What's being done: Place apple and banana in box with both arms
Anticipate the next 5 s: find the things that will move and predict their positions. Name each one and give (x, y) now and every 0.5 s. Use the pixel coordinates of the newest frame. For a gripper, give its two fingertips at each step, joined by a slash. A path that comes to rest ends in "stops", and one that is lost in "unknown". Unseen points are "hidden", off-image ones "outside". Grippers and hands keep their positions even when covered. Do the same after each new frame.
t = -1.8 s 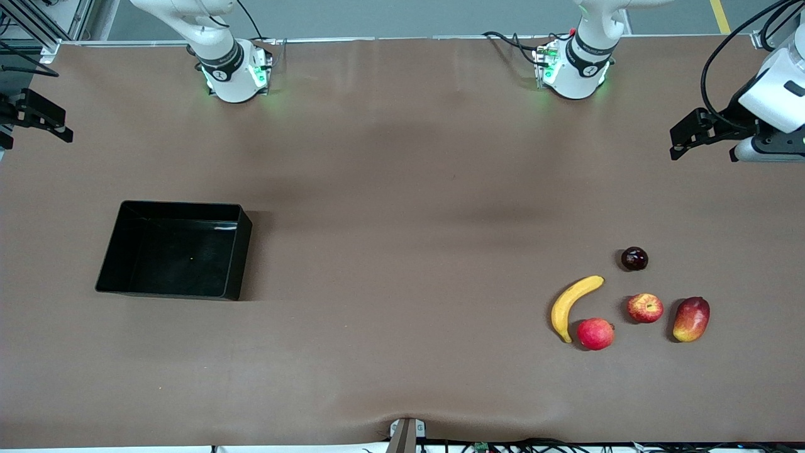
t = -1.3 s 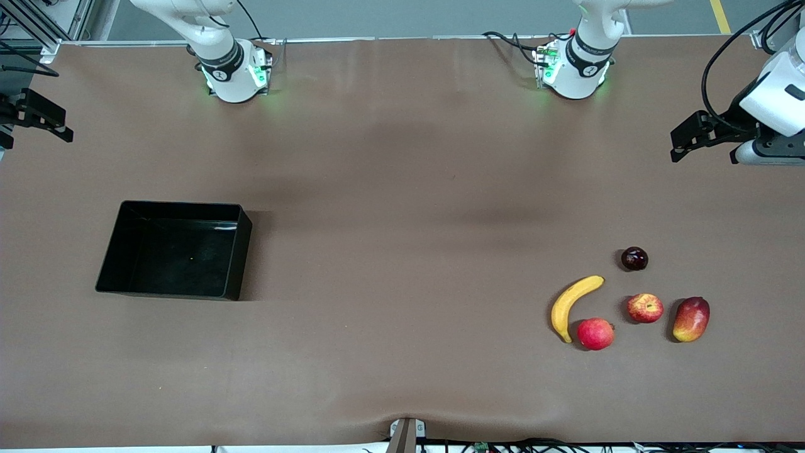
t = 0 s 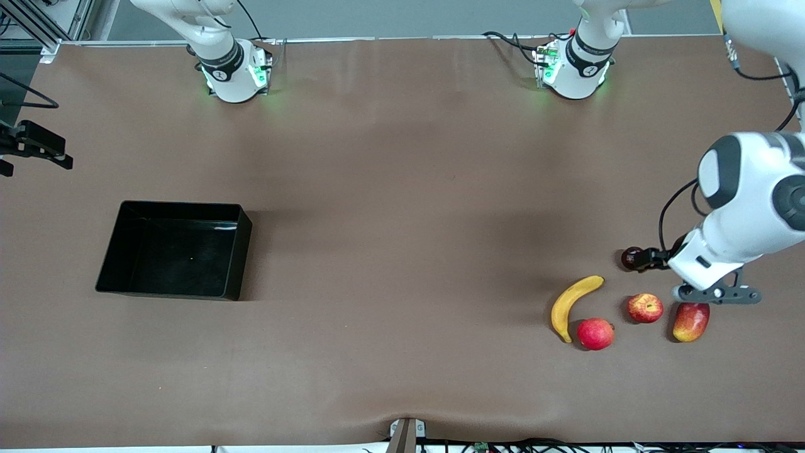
black box: (174, 249) (174, 249) (174, 249) (174, 249) (174, 249) (174, 249) (179, 244) (195, 237) (279, 230) (391, 226) (449, 233)
red-yellow apple: (645, 308) (645, 308) (645, 308) (645, 308) (648, 309) (651, 311) (656, 300) (649, 274) (635, 254) (601, 239) (543, 238)
robot's left gripper: (641, 269)/(685, 270) (653, 284)/(695, 283) (646, 301)/(684, 297) (637, 308)/(673, 303) (639, 313)/(669, 307) (642, 317)/(667, 312) (643, 312)/(671, 309) (637, 279)/(668, 277) (623, 256)/(656, 254) (586, 243)/(618, 239) (530, 241)/(559, 236)
robot's right gripper: (14, 171)/(69, 164) (14, 171)/(68, 164) (8, 177)/(58, 174) (10, 179)/(60, 175) (39, 227)/(79, 225) (98, 253)/(120, 251) (122, 248)/(124, 248) (119, 244)/(121, 244) (204, 242)/(206, 242) (322, 233)/(324, 232) (386, 227)/(388, 227)

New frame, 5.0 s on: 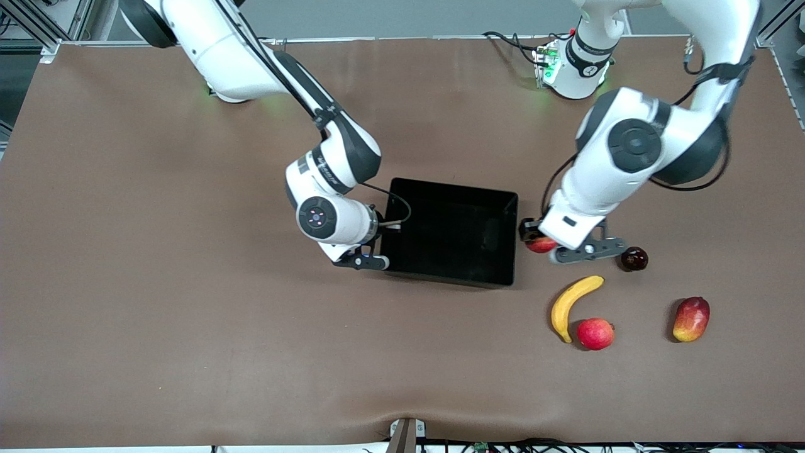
red-yellow apple: (542, 238) (502, 242) hidden hidden hidden hidden (483, 237) stops
robot's left gripper: (529, 241)/(558, 236) (491, 245)/(518, 238) (472, 246)/(496, 238) (470, 245)/(494, 237) (472, 253)/(504, 241) (496, 262)/(533, 250) (538, 274)/(578, 277) (556, 291)/(592, 305) (551, 295)/(583, 312) (549, 294)/(573, 307) (556, 297)/(568, 304)
robot's right gripper: (386, 227)/(388, 227) (363, 234)/(383, 236) (212, 236)/(254, 236) (38, 207)/(89, 202) (5, 160)/(58, 154) (23, 154)/(82, 145) (15, 148)/(74, 140) (11, 146)/(69, 139) (7, 145)/(64, 138) stops

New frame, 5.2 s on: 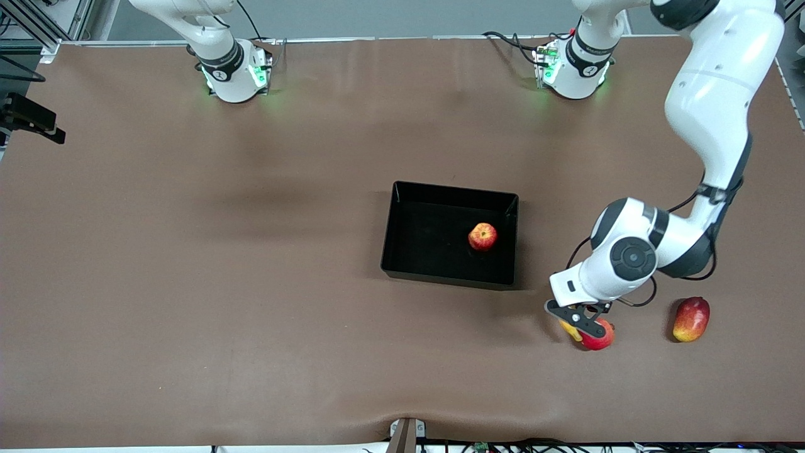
yellow banana: (575, 303) (556, 286) (477, 250) (439, 234) stops
robot's left gripper: (561, 297)/(574, 304) (543, 278)/(558, 285) (457, 241)/(471, 246) (421, 231)/(434, 234) (417, 234)/(430, 237) (421, 238)/(433, 241) (415, 240)/(446, 245) (483, 248)/(528, 246) (567, 232)/(616, 219) (621, 197)/(675, 186) (649, 156)/(704, 151)
robot's right gripper: (6, 141)/(62, 138) outside/(52, 140) outside/(52, 143) stops

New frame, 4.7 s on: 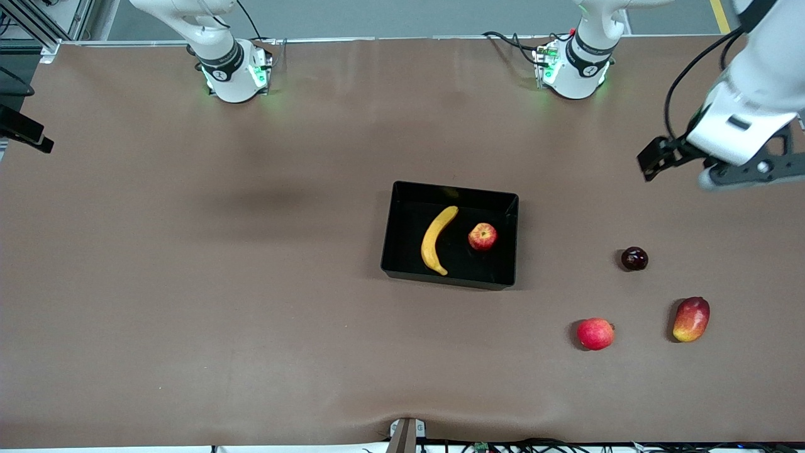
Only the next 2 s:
robot's left gripper: (646, 177)/(702, 170) (660, 149)/(715, 147) (671, 145)/(726, 146) (666, 151)/(720, 152) (666, 152)/(721, 153)

